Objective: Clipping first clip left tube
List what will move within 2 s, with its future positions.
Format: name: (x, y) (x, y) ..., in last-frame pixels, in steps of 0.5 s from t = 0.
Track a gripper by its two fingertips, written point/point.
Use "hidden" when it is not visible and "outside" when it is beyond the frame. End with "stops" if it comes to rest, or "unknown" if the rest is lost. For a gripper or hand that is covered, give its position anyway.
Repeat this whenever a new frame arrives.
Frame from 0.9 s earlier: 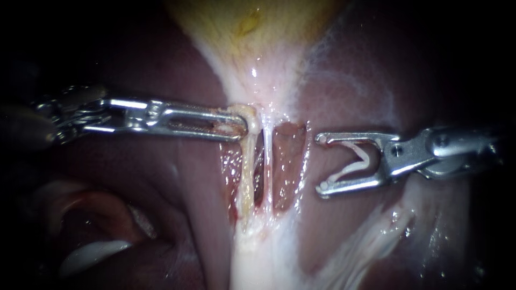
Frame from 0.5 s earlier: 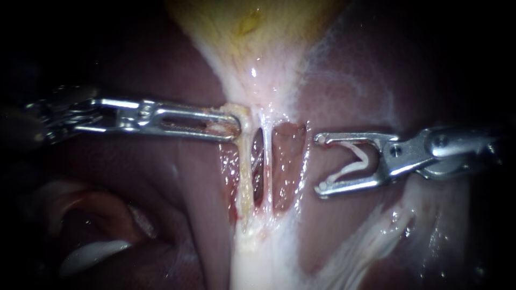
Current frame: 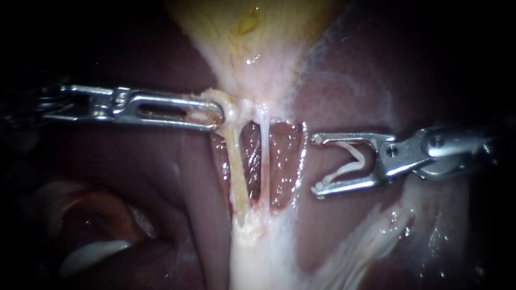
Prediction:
white surgical clip: (343, 164) (303, 176) (274, 184) (245, 193) (233, 206)
right gripper: (310, 139)/(312, 193) (273, 152)/(272, 204) (246, 162)/(245, 211) (219, 171)/(218, 219) (205, 186)/(205, 230)

